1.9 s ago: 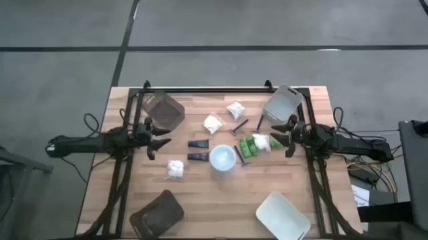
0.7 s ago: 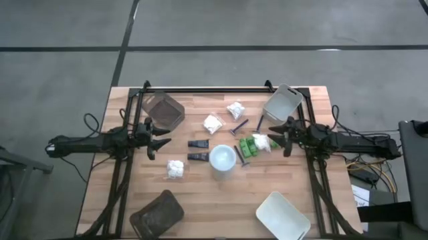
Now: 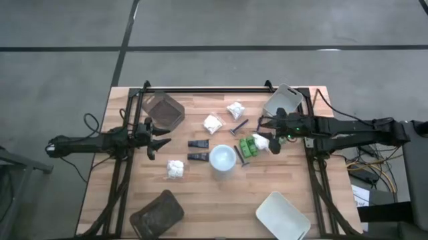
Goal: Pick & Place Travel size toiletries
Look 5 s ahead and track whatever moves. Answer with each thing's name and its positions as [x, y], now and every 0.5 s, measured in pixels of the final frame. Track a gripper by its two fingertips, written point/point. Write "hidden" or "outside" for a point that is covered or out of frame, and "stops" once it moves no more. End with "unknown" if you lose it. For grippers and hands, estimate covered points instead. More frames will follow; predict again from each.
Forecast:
bag of cotton balls: [261, 142] [261, 142] [261, 142] hidden hidden hidden [259, 140] [259, 134] [261, 125] [267, 111] [276, 99]
robot's right gripper: [257, 134]/[259, 127] [254, 136]/[256, 127] [260, 141]/[262, 134] [259, 144]/[260, 139] [258, 149]/[258, 146] [257, 145]/[257, 145] [257, 140]/[257, 140] [257, 135]/[257, 135] [259, 125]/[259, 125] [265, 112]/[265, 112] [273, 100]/[273, 100]

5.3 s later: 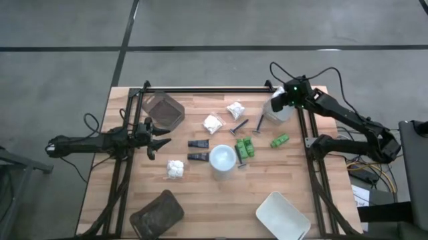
robot's right gripper: [279, 95]/[279, 95] [282, 90]/[282, 90] [281, 95]/[281, 95] [280, 95]/[283, 94] [277, 90]/[283, 90] [270, 92]/[275, 91] [256, 98]/[261, 96] [244, 102]/[249, 99] [235, 103]/[239, 98] [235, 108]/[239, 104] [237, 111]/[240, 107]

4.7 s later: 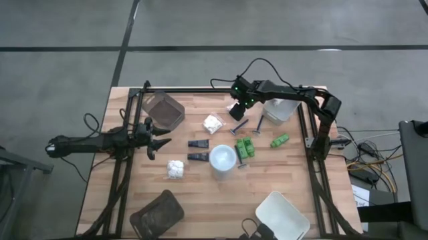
bag of cotton balls: [235, 110] [235, 109] [235, 107] [235, 105] [238, 99] [242, 89] [251, 85] [264, 90] [273, 96] [275, 102] [273, 104]
robot's right gripper: [236, 110]/[239, 106] [236, 110]/[239, 107] [240, 114]/[242, 112] [239, 109]/[239, 109] [238, 99]/[238, 99] [243, 89]/[243, 89] [255, 84]/[255, 84] [268, 89]/[268, 89] [278, 99]/[278, 99] [278, 104]/[278, 104] [275, 105]/[275, 105]

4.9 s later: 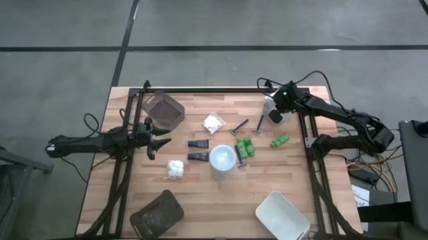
robot's right gripper: [275, 104]/[275, 104] [274, 107]/[276, 104] [271, 105]/[275, 100] [267, 99]/[272, 93] [268, 89]/[275, 82] [263, 99]/[267, 94] [259, 120]/[262, 116] [266, 139]/[265, 135] [270, 144]/[267, 137] [273, 150]/[269, 142] [273, 149]/[270, 143]

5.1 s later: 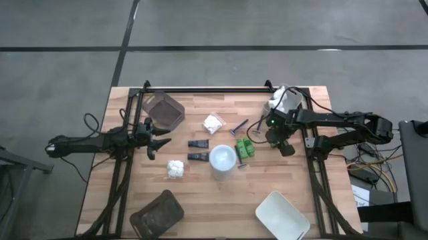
small green bottle: [280, 140] [280, 140] [280, 140] [281, 141] [282, 141] [281, 141] [278, 141] [276, 144] [275, 150] [274, 156] [278, 167]
robot's right gripper: [272, 148]/[269, 142] [272, 148]/[269, 142] [272, 148]/[270, 143] [272, 149]/[269, 143] [271, 146]/[270, 142] [270, 144]/[269, 141] [267, 142]/[266, 138] [266, 141]/[265, 138] [268, 147]/[267, 144] [273, 155]/[270, 151] [281, 170]/[277, 166]

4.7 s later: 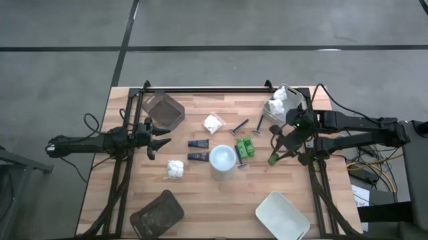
small green bottle: [274, 159] [280, 172] [285, 185] [283, 194] [282, 202] [281, 206] [279, 205] stops
robot's right gripper: [275, 161]/[272, 158] [285, 176]/[281, 173] [288, 187]/[284, 184] [288, 201]/[284, 198] [282, 209]/[278, 206] [280, 209]/[277, 206] [278, 210]/[275, 206] [280, 211]/[274, 205] [280, 214]/[272, 206] [274, 206]/[269, 198] [270, 197]/[264, 189]

